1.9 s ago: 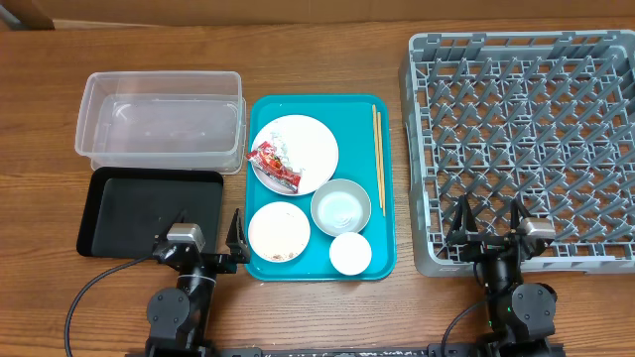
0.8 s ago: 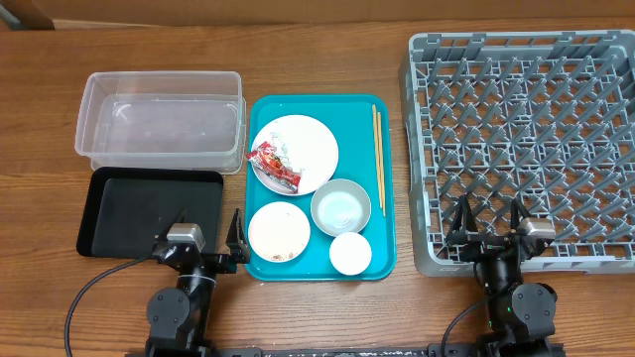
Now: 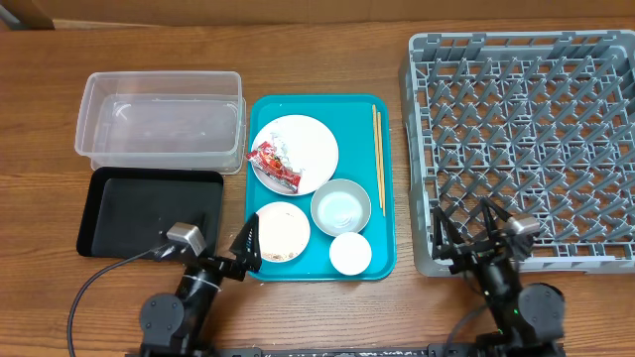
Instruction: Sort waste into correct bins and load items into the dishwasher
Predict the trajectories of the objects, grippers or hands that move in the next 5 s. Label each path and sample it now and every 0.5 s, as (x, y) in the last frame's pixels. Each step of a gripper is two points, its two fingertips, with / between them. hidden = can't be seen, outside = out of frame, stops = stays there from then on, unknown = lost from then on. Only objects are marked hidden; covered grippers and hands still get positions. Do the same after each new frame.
white cup: (350, 253) (350, 253) (350, 253) (345, 249) (329, 213) (322, 173) (325, 178) (377, 181) (458, 205) (451, 239) (449, 238)
robot's left gripper: (210, 207)/(254, 215) (220, 207)/(267, 210) (301, 233)/(336, 242) (331, 249)/(333, 250) (293, 183)/(294, 183) (299, 169)/(299, 169) (303, 173)/(303, 173) (288, 179)/(308, 179) (256, 182)/(293, 181) (255, 187)/(295, 187) (283, 217)/(315, 220)
robot's right gripper: (437, 208)/(482, 197) (436, 178)/(484, 171) (413, 156)/(458, 154) (413, 157)/(457, 153) (410, 160)/(450, 155) (355, 190)/(376, 153) (331, 200)/(339, 165) (377, 175)/(396, 155) (463, 210)/(495, 222) (450, 202)/(494, 224) (440, 149)/(481, 163)

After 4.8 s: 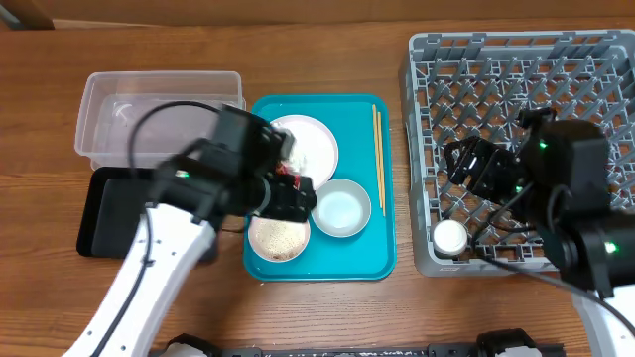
pale pink bowl: (279, 231) (274, 235) (270, 239) (209, 203) (191, 185) (177, 172) (181, 184) (219, 203) (261, 234) (272, 242) (275, 243)
white rice: (279, 233) (274, 238) (269, 242) (201, 213) (190, 217) (180, 220) (179, 220) (179, 217) stops
robot's left gripper: (270, 197)/(314, 201) (306, 237)/(311, 238) (294, 232)/(294, 232) (215, 188)/(215, 187) (185, 177)/(185, 177) (168, 166)/(168, 165) (168, 177)/(168, 177) (211, 195)/(211, 195) (288, 233)/(289, 233) (285, 223)/(312, 225) (269, 147)/(300, 145)

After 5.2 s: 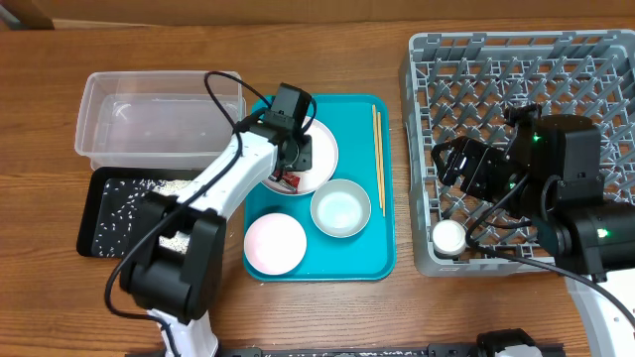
crumpled white napkin: hidden (252, 116) hidden (177, 115) (177, 115) (177, 115) (177, 115) hidden hidden hidden (177, 115)
red wrapper: (274, 167) (274, 167) (274, 167) (274, 170) (278, 172) (282, 175) (268, 169) (185, 133) hidden hidden hidden
robot's left gripper: (289, 158)/(296, 158) (238, 100)/(238, 100) (226, 124)/(255, 119) (271, 172)/(287, 167) (274, 176)/(281, 175) (267, 182)/(295, 169) (282, 181)/(282, 181) (166, 119)/(178, 113) (155, 128)/(201, 115) (173, 128)/(206, 124) (176, 154)/(244, 161)

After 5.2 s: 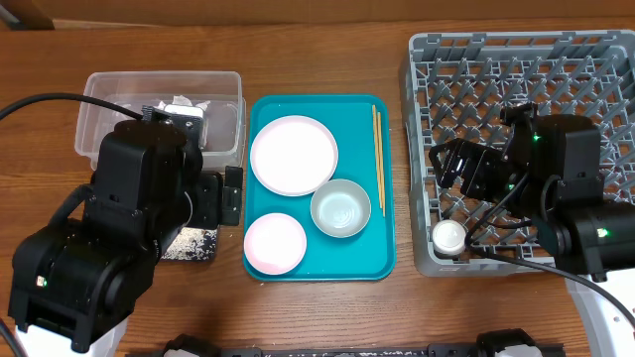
robot's left gripper: (165, 167)/(235, 174) (172, 168)/(241, 176) (147, 161)/(215, 164) (153, 202)/(215, 203) (185, 209)/(238, 213) stops
robot's right gripper: (431, 153)/(478, 164) (431, 153)/(478, 164) (431, 153)/(478, 164) (431, 153)/(478, 164) (431, 153)/(478, 164) (431, 153)/(478, 164) (427, 138)/(470, 146) (343, 205)/(378, 195) (341, 207)/(365, 200) (353, 210)/(369, 205) (352, 191)/(376, 182)

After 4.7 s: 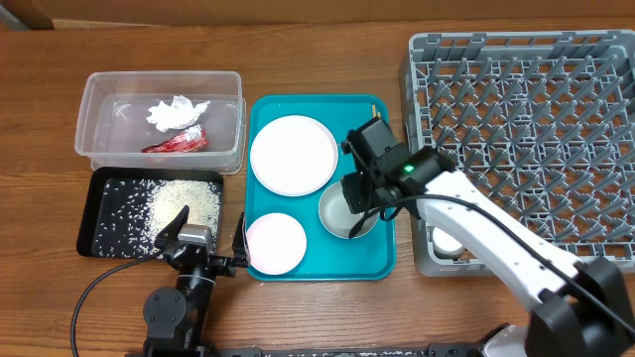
light grey bowl: (348, 209) (348, 209) (356, 206) (358, 205) (358, 203) (354, 204) (348, 206) (343, 207) (344, 205) (339, 203) (391, 183)
robot's right gripper: (347, 195)/(366, 188) (354, 190)/(376, 180) (363, 208)/(370, 205) (353, 182)/(371, 174) (365, 204)/(374, 198) (319, 229)/(327, 223) (345, 204)/(346, 203) (314, 215)/(319, 212) (367, 180)/(387, 174) (358, 204)/(358, 204) (439, 124)/(439, 124)

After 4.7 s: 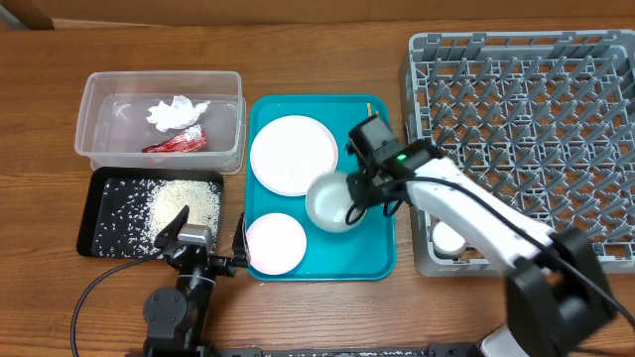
pale pink bowl: (275, 243) (275, 243) (275, 243) (275, 243) (275, 243) (275, 243) (276, 243) (277, 243) (325, 185) (459, 104) (611, 109)
light grey bowl: (335, 202) (428, 171) (520, 140) (541, 127) (515, 146) (496, 163) stops
robot's right gripper: (365, 190)/(365, 190) (521, 118)/(521, 118) (583, 136)/(583, 137) (545, 138)/(545, 139) (519, 151)/(526, 152) (447, 144)/(476, 151) (298, 211)/(319, 204) (305, 241)/(305, 241) (359, 173)/(359, 173) (525, 119)/(525, 119) outside

